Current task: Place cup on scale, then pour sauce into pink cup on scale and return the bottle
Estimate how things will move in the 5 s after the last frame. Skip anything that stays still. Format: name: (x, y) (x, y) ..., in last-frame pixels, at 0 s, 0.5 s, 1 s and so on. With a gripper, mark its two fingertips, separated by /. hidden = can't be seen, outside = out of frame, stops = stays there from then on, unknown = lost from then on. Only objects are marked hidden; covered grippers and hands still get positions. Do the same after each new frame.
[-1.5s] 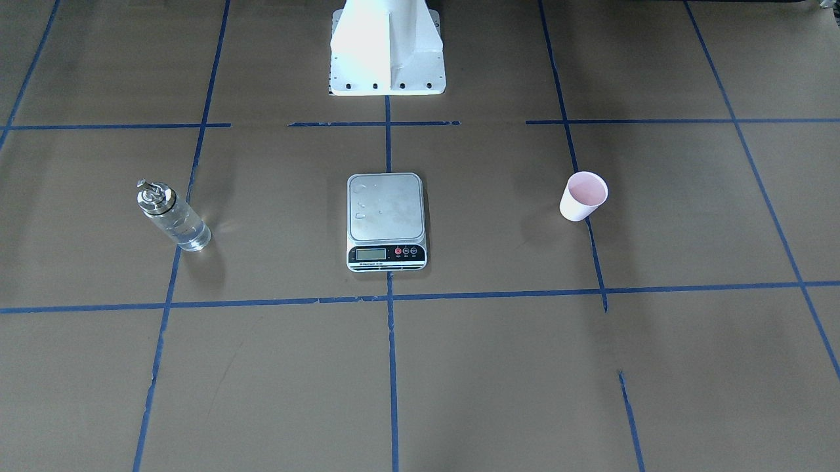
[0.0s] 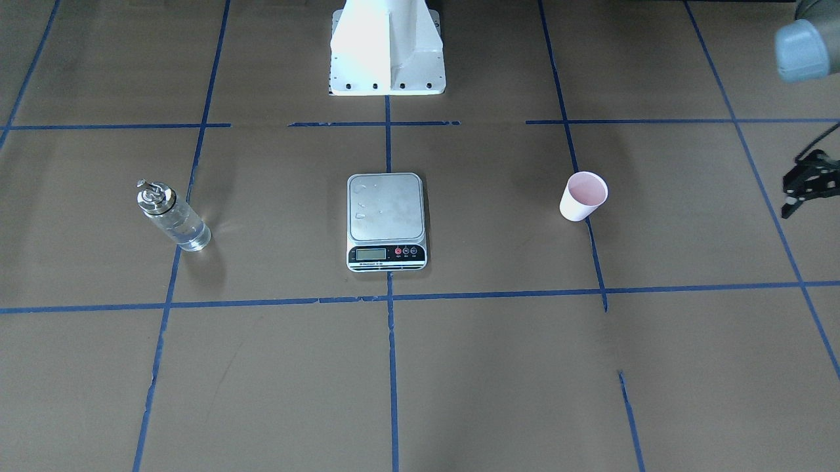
pink cup: (583, 197) (583, 197) (583, 197) (583, 197) (583, 197) (583, 197) (580, 195) (576, 192) (542, 193) (489, 196) (437, 199)
robot's left gripper: outside/(792, 205) (775, 215)/(713, 196) (729, 192)/(677, 189) (676, 178)/(631, 181) (647, 175)/(605, 181) (629, 176)/(588, 182) (620, 179)/(583, 184) (598, 185)/(595, 186) (587, 174)/(586, 174) (539, 163)/(537, 164) (460, 178)/(458, 178)

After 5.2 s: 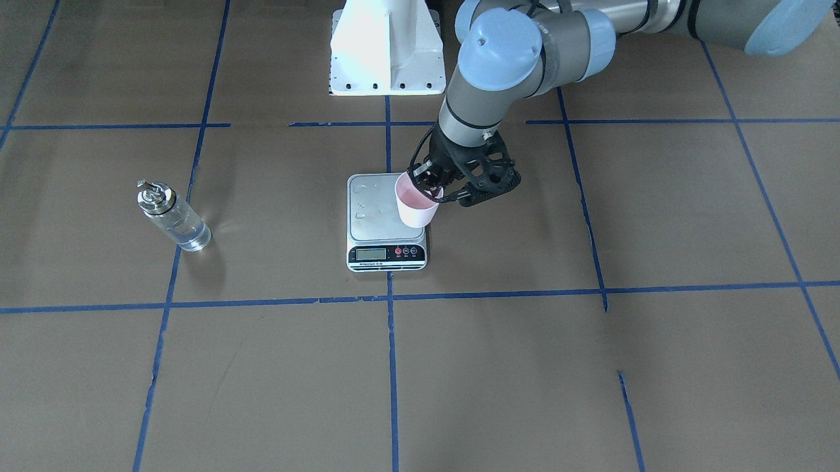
pink cup: (417, 201) (393, 199) (385, 196) stops
robot's left gripper: (438, 187)/(437, 187) (407, 189)/(406, 189) (403, 185)/(402, 186) (404, 183)/(402, 184) (417, 173)/(385, 182) (446, 138)/(398, 148) (511, 124)/(459, 131) (626, 130)/(567, 133) (764, 144)/(695, 143) outside/(802, 154) outside
robot's right gripper: outside outside outside outside outside outside outside outside (57, 89)/outside (135, 83)/(71, 89) (160, 91)/(101, 98)

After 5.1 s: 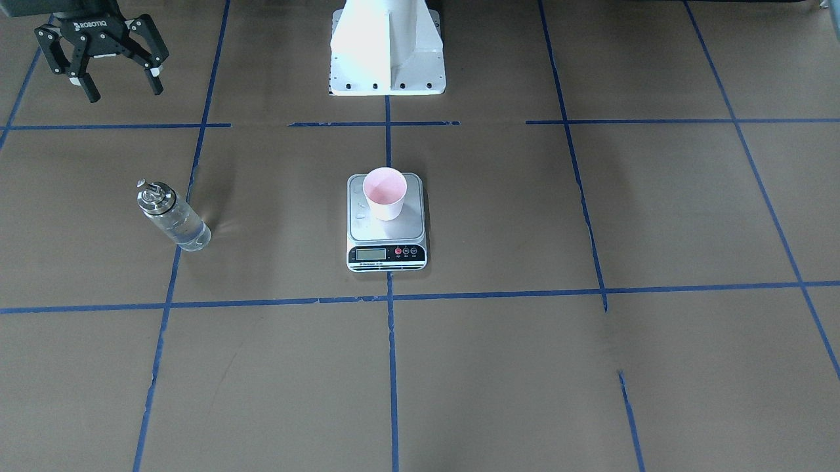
robot's right gripper: (159, 94)/(101, 101) (160, 135)/(104, 143) (181, 160)/(127, 166) (190, 184)/(139, 190) (200, 193)/(150, 199) (215, 200)/(165, 206) (203, 211)/(151, 215) (205, 219)/(152, 223) (208, 225)/(155, 229) (209, 230)/(156, 234) (207, 234)/(156, 237)

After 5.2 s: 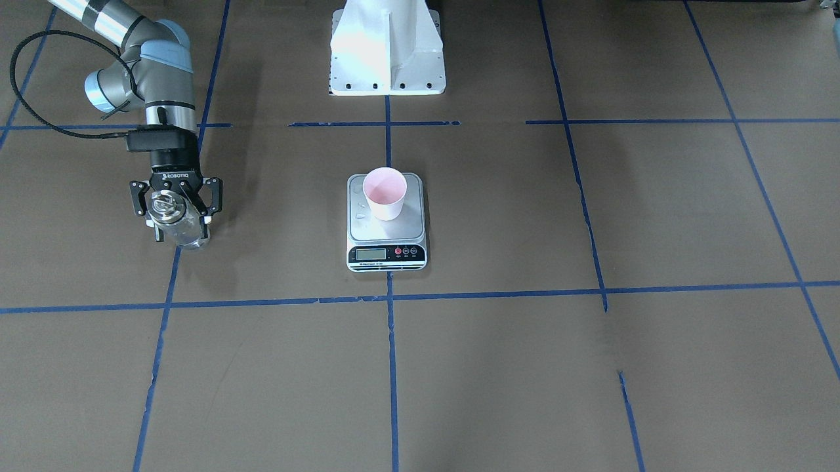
clear glass bottle with metal spout: (178, 219) (188, 205) (199, 192) (223, 187) (245, 183) (254, 189) (265, 190) (273, 190) (275, 191) (277, 190) (281, 187)
robot's right gripper: (205, 238)/(162, 241) (209, 236)/(170, 241) (228, 214)/(186, 218) (253, 205)/(209, 209) (273, 207)/(230, 210) (274, 214)/(234, 213) (272, 218)/(237, 210) (287, 215)/(261, 203) (283, 215)/(265, 201) (284, 213)/(272, 198) (285, 211)/(278, 193)

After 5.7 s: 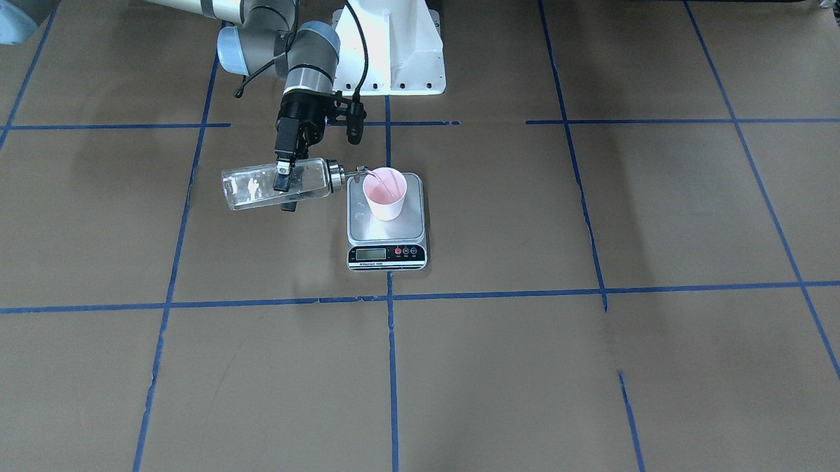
clear glass bottle with metal spout: (286, 184) (287, 182) (288, 181) (289, 179) (292, 175) (295, 173) (296, 173) (291, 175) (285, 178) (256, 182) (206, 187)
robot's right gripper: (289, 209)/(283, 191) (289, 207)/(283, 189) (291, 206)/(284, 187) (293, 204)/(286, 186) (297, 201)/(288, 183) (301, 199)/(290, 180) (309, 194)/(291, 177) (312, 185)/(285, 171) (313, 194)/(276, 188) (276, 207)/(235, 206) (223, 213)/(182, 209)

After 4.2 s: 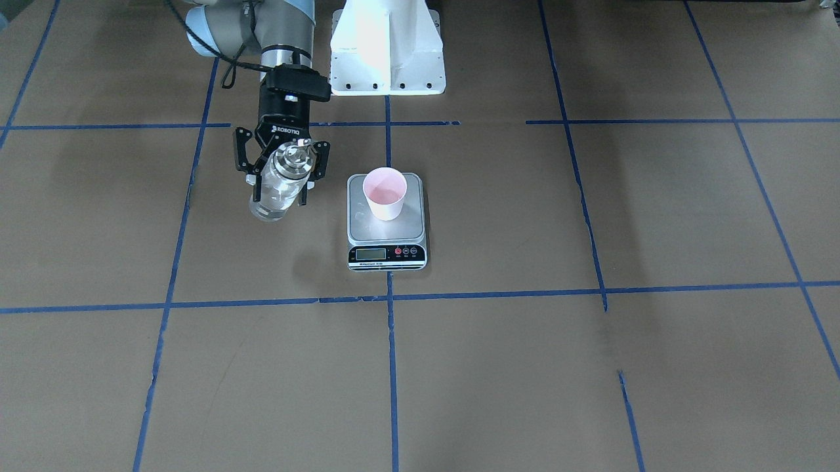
clear glass bottle with metal spout: (282, 180) (233, 184) (187, 190) (175, 201) (164, 213) (157, 221) (158, 221) stops
robot's right gripper: (301, 204)/(262, 200) (253, 206)/(211, 205) (208, 216)/(168, 212) (187, 231)/(150, 230) (176, 241)/(139, 239) (177, 243)/(140, 241) (178, 244)/(141, 242) (178, 243)/(142, 241) (182, 241)/(138, 238) (188, 238)/(136, 234) (190, 223)/(138, 221)

